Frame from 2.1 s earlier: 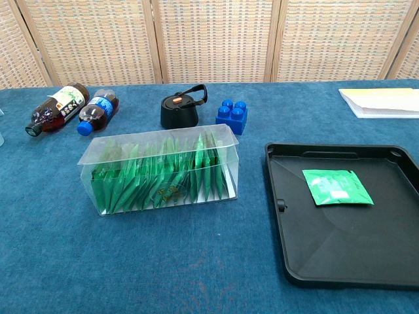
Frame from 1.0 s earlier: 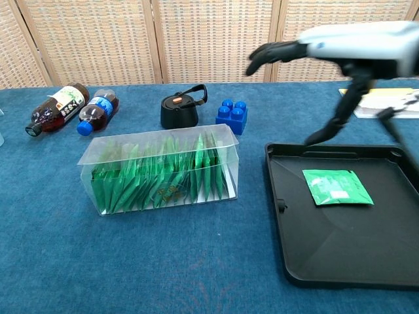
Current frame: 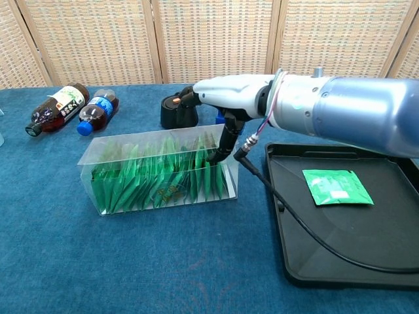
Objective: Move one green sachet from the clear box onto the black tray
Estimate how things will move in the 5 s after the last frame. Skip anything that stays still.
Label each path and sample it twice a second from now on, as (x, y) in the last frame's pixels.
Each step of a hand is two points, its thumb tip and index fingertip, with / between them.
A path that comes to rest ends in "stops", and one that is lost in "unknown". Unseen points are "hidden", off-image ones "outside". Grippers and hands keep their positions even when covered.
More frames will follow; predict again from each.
clear plastic box lid: (158, 144) (159, 132) (152, 119) (156, 108) (157, 106) (162, 113) (163, 117) stops
five-fingered robot hand: (208, 160)/(180, 108) (200, 128)/(181, 107) (198, 108)/(182, 96) (196, 92)/(184, 83) (191, 87)/(195, 72) (191, 94)/(188, 89) (199, 106)/(184, 94) (213, 133)/(188, 102) (219, 155)/(194, 124) (212, 156)/(190, 129) (207, 162)/(186, 135)

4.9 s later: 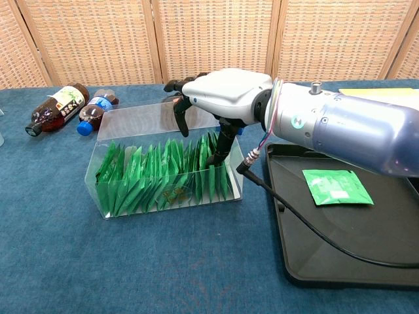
green sachet: (202, 167) (204, 166) (205, 166) (205, 166) (202, 167) (196, 167) (196, 167) (196, 168) (193, 169) (191, 169) (194, 159)
five-fingered robot hand: (207, 162)/(186, 135) (206, 159)/(185, 133) (214, 160)/(192, 136) (218, 162)/(197, 139) (215, 165)/(196, 143) (202, 157)/(191, 145) (204, 163)/(193, 153) (202, 165)/(194, 160) (200, 166)/(194, 163) (199, 167)/(195, 165) (196, 158)/(192, 154)

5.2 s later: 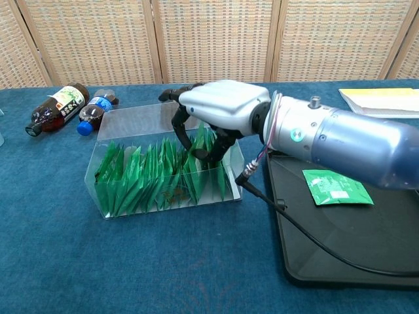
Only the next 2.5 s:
green sachet: (195, 154) (209, 105) (279, 86) (354, 145) (360, 198) (372, 242)
five-fingered robot hand: (194, 153)/(191, 149) (210, 98)/(207, 96) (291, 74)/(287, 71) (379, 130)/(367, 120) (393, 157)/(354, 116) outside

